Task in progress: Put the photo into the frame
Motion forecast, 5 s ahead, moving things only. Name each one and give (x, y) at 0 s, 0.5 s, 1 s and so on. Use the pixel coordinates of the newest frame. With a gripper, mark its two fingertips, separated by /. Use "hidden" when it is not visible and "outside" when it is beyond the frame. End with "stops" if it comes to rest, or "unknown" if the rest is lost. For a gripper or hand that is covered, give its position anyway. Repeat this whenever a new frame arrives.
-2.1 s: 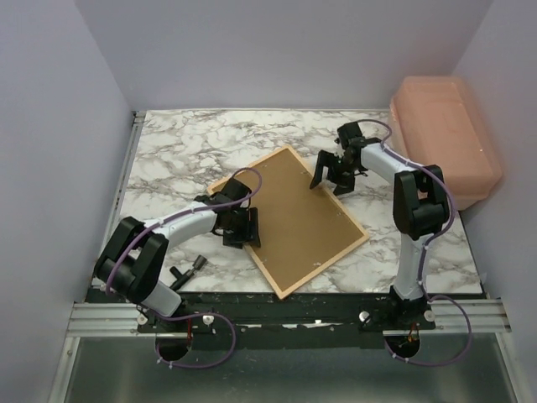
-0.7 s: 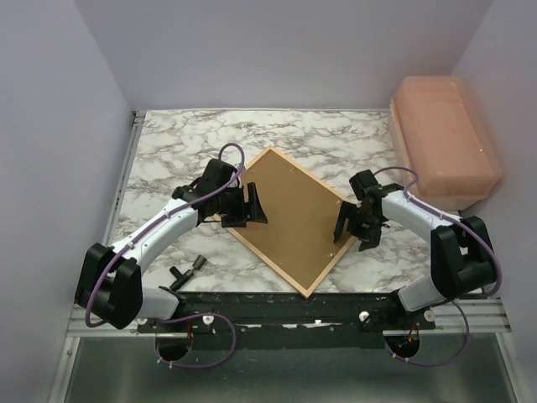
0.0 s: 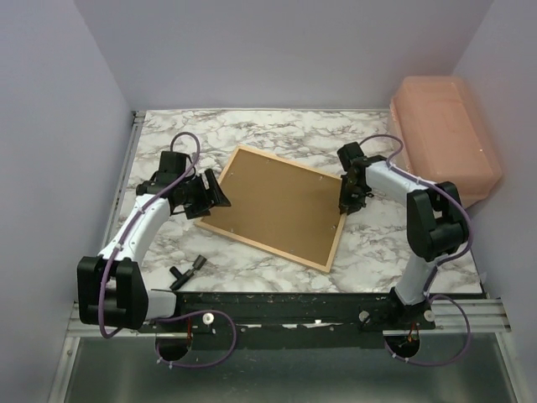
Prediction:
wooden picture frame with photo: (279, 203) (286, 200) (286, 200) (288, 206) (291, 214) (291, 216) (291, 209) (291, 208) (290, 208) (290, 208) (293, 215)
robot's left gripper: (211, 212)/(230, 203) (201, 208)/(219, 199) (210, 214)/(228, 207) (219, 237)/(238, 233) (224, 249)/(245, 243) (226, 231)/(247, 225) (225, 231)/(247, 225) (209, 208)/(229, 200) (213, 192)/(233, 185) (221, 195)/(238, 191) (226, 221)/(244, 217)
robot's right gripper: (345, 212)/(349, 212) (339, 200)/(364, 205) (326, 210)/(349, 220) (332, 208)/(356, 214) (337, 209)/(362, 215) (350, 216)/(362, 219) (359, 217)/(359, 217) (352, 209)/(370, 214) (345, 208)/(366, 214) stops

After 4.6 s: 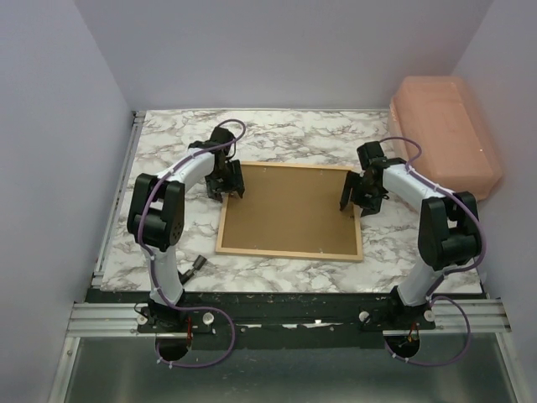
wooden picture frame with photo: (290, 208) (294, 217) (295, 221) (295, 221) (295, 222) (295, 223) (287, 207) (283, 203) (283, 203) (283, 196) (284, 186)
robot's left gripper: (223, 200)/(241, 196) (228, 228)/(245, 225) (226, 223)/(247, 218) (228, 216)/(235, 215) (227, 216)/(234, 214) (227, 225)/(245, 220) (221, 183)/(239, 176) (211, 195)/(234, 187) (217, 192)/(245, 192) (244, 202)/(271, 213) (264, 213)/(286, 234)
robot's right gripper: (343, 209)/(362, 214) (344, 209)/(364, 215) (345, 209)/(365, 215) (345, 210)/(365, 215) (346, 210)/(365, 216) (344, 215)/(363, 221) (333, 210)/(352, 217) (330, 220)/(352, 227) (340, 244)/(349, 248) (343, 239)/(344, 240) (346, 225)/(347, 225)

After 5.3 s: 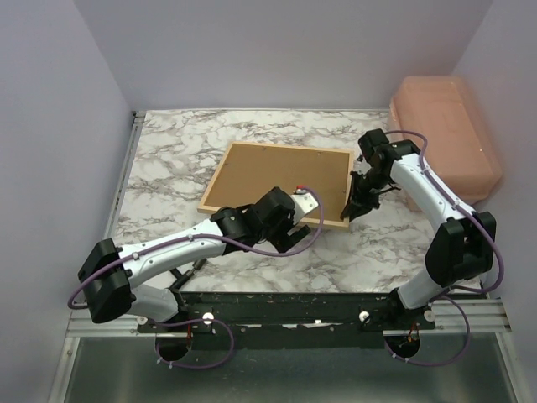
wooden picture frame with photo: (284, 181) (277, 181) (264, 184) (250, 187) (243, 195) (241, 198) (240, 199) (239, 200) (245, 188) (248, 181) (248, 180)
robot's left gripper: (272, 212)/(290, 237) (273, 201)/(287, 223) (272, 199)/(280, 213) (262, 194)/(269, 208) (257, 197)/(264, 209) (255, 200)/(262, 211) (255, 200)/(262, 210) (255, 197)/(261, 207) (248, 159)/(277, 188) (249, 165)/(279, 186) (251, 200)/(278, 208)
robot's right gripper: (345, 218)/(347, 218) (343, 212)/(345, 213) (339, 207)/(343, 209) (334, 155)/(357, 158) (338, 172)/(359, 150) (322, 212)/(325, 178) (308, 210)/(308, 184) (304, 198)/(304, 183) (305, 189)/(305, 178) (310, 161)/(313, 157) (315, 172)/(320, 170)

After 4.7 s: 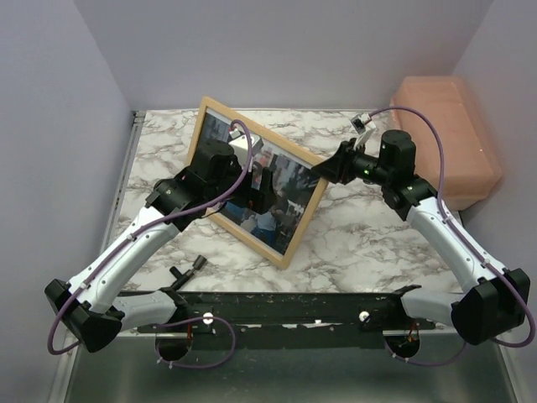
wooden picture frame with photo: (248, 181) (248, 180) (255, 187) (257, 189) (257, 189) (257, 189) (265, 191) (278, 194) (286, 196) stops
robot's left gripper: (250, 187)/(278, 200) (247, 209)/(273, 212) (246, 212)/(273, 214) (246, 211)/(272, 213) (229, 222)/(252, 213) (208, 213)/(232, 204) (203, 213)/(229, 206) (204, 214)/(230, 207) (204, 208)/(230, 199) (202, 200)/(228, 191) (206, 212)/(232, 206)
robot's right gripper: (315, 168)/(319, 166) (317, 177)/(323, 177) (323, 186)/(336, 189) (335, 180)/(357, 189) (330, 192)/(350, 204) (303, 222)/(320, 230) (310, 215)/(315, 217) (339, 205)/(342, 206) (344, 199)/(362, 202) (334, 213)/(351, 222) (330, 212)/(346, 221)

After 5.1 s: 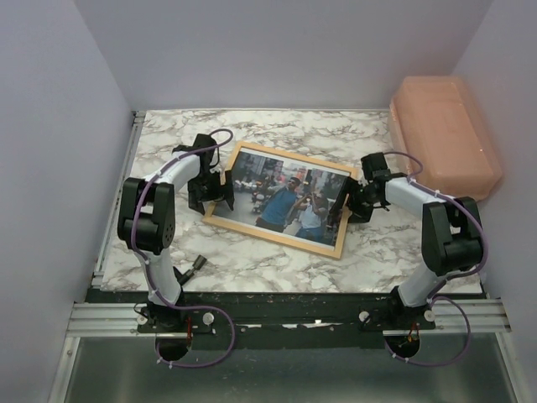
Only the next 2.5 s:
robot's left gripper: (207, 213)/(233, 208) (220, 235)/(246, 233) (221, 241)/(248, 238) (216, 225)/(245, 222) (194, 186)/(224, 183) (158, 204)/(187, 195)
robot's right gripper: (331, 212)/(347, 221) (337, 199)/(355, 207) (337, 199)/(355, 207) (340, 198)/(359, 206) (357, 181)/(380, 186) (370, 210)/(392, 215)

